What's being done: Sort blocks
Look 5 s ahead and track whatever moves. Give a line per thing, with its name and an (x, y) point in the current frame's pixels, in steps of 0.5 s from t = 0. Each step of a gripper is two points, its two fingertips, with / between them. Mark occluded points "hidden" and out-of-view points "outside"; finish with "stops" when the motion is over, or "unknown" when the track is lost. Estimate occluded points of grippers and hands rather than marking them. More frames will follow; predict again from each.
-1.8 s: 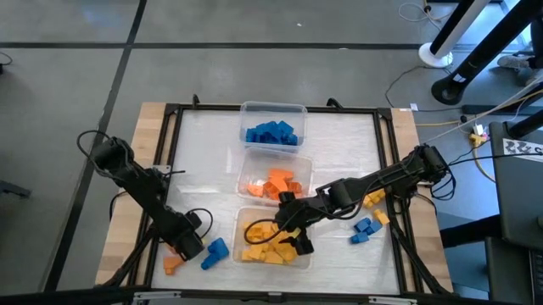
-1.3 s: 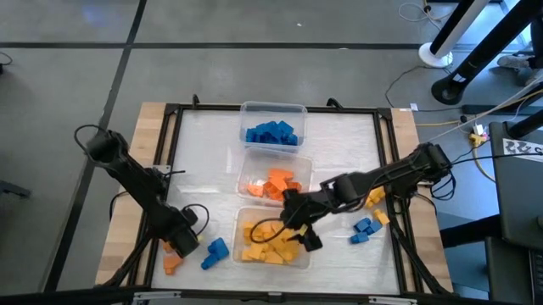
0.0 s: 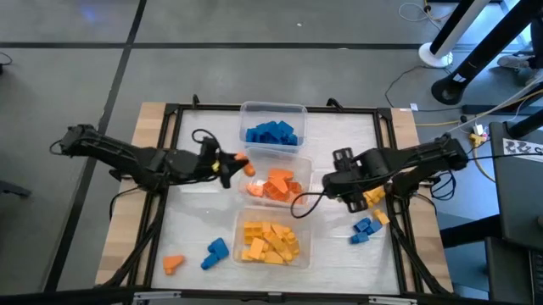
orange block: (245, 164) (258, 161) (262, 162) (259, 174) (257, 181) stops
robot's left gripper: (244, 157)/(247, 160) (263, 152)/(266, 156) (263, 153)/(266, 158) (260, 153)/(266, 163) (260, 153)/(266, 162) (260, 153)/(266, 163) (260, 153)/(266, 163) (260, 153)/(266, 163) (260, 153)/(266, 162) (260, 153)/(266, 162) (256, 148)/(262, 158)
robot's right gripper: (342, 191)/(337, 173) (358, 196)/(361, 179) (352, 204)/(355, 188) (349, 200)/(342, 185) (357, 193)/(348, 180) (352, 193)/(342, 181) (351, 195)/(342, 182) (353, 199)/(344, 186) (351, 195)/(343, 183) (346, 193)/(341, 186) (343, 191)/(338, 183)

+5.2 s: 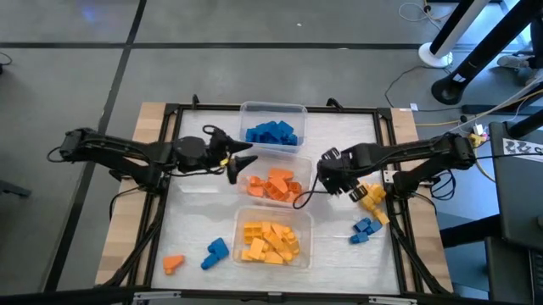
blue block: (210, 261) (210, 261) (210, 261) (210, 261) (210, 261) (210, 261) hidden hidden hidden (186, 249) (173, 239)
blue block: (219, 248) (219, 248) (219, 248) (219, 248) (219, 248) (219, 248) (219, 248) (219, 248) (213, 246) (209, 245) (191, 230)
robot's left gripper: (252, 146)/(257, 157) (236, 191)/(232, 203) (207, 225)/(203, 236) (193, 233)/(188, 245) (199, 254)/(196, 267) (199, 257)/(206, 266) (207, 256)/(215, 265) (209, 256)/(216, 265) (206, 257)/(210, 262) (191, 241)/(195, 246) (182, 245)/(186, 251)
robot's right gripper: (341, 183)/(335, 175) (307, 153)/(304, 142) (275, 130)/(274, 120) (275, 128)/(277, 114) (275, 131)/(277, 113) (274, 134)/(275, 116) stops

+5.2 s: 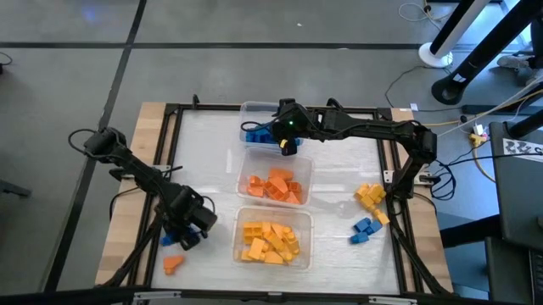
blue block: (170, 239) (179, 232) (236, 164) (263, 119) (259, 129) stops
robot's left gripper: (171, 237)/(175, 242) (176, 237)/(180, 243) (238, 159)/(241, 163) (262, 117)/(267, 123) (258, 109)/(266, 117) (260, 111)/(268, 119) (260, 111)/(268, 119) (260, 111)/(268, 119) (255, 127)/(259, 137) (197, 198)/(195, 206) (165, 225)/(165, 235)
robot's right gripper: (274, 134)/(274, 116) (276, 132)/(275, 114) (309, 131)/(306, 111) (322, 160)/(319, 141) (345, 193)/(349, 175) (363, 219)/(360, 201) (367, 227)/(360, 211) (364, 230)/(358, 217) (357, 228)/(355, 221) (339, 217)/(337, 209) (321, 184)/(321, 174)

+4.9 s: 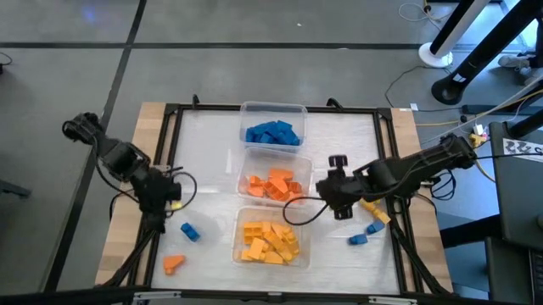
blue block: hidden (300, 147) (280, 125) hidden hidden hidden hidden hidden hidden hidden hidden
robot's left gripper: (165, 222)/(165, 231) (168, 246)/(166, 258) (177, 259)/(176, 272) (178, 257)/(179, 271) (175, 250)/(177, 263) (176, 252)/(178, 265) (180, 256)/(181, 268) (179, 256)/(179, 262) (175, 259)/(176, 265) (181, 257)/(182, 262) (218, 208)/(218, 213)
robot's right gripper: (325, 193)/(325, 183) (300, 153)/(301, 142) (279, 130)/(280, 119) (278, 128)/(279, 118) (280, 124)/(282, 113) (281, 124)/(282, 113) (281, 124)/(282, 113) (279, 120)/(280, 108) (273, 113)/(275, 101) (275, 120)/(276, 107) (303, 159)/(299, 147)

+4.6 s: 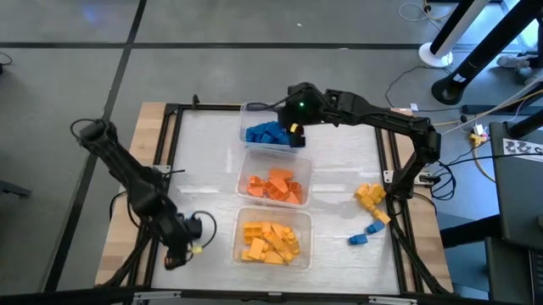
blue block: (358, 240) (358, 240) (358, 240) hidden hidden hidden hidden hidden (299, 156) (288, 141) (277, 126)
robot's left gripper: (184, 253)/(184, 259) (229, 195)/(230, 200) (265, 157)/(267, 162) (269, 153)/(272, 163) (270, 152)/(273, 163) (270, 152)/(273, 163) (268, 149)/(271, 160) (247, 136)/(249, 147) (235, 147)/(237, 158) (221, 175)/(222, 184) (208, 195)/(207, 206)
robot's right gripper: (279, 125)/(279, 113) (313, 163)/(309, 151) (336, 197)/(337, 184) (354, 242)/(354, 229) (360, 249)/(360, 237) (362, 244)/(362, 233) (358, 245)/(359, 237) (332, 230)/(332, 221) (295, 148)/(297, 139) (279, 114)/(283, 106) (271, 121)/(275, 113)

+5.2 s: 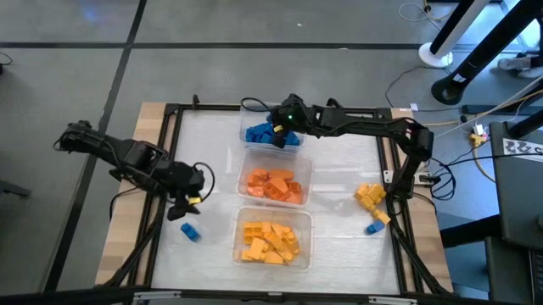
blue block: (190, 231) (190, 231) (190, 231) (190, 231) hidden hidden hidden (225, 195) (241, 143) (253, 132) (253, 133)
robot's left gripper: (203, 201)/(200, 212) (190, 218)/(182, 229) (193, 225)/(185, 236) (193, 223)/(185, 233) (195, 223)/(189, 232) (198, 224)/(191, 234) (204, 222)/(202, 229) (221, 203)/(218, 210) (250, 136)/(251, 144) (263, 116)/(267, 127) (244, 103)/(251, 115)
robot's right gripper: (271, 123)/(274, 114) (271, 122)/(275, 114) (271, 121)/(276, 113) (272, 120)/(277, 112) (272, 119)/(277, 112) (269, 128)/(276, 118) (270, 130)/(274, 114) (321, 146)/(322, 129) (340, 175)/(340, 158) (342, 191)/(340, 173) (355, 205)/(352, 187)

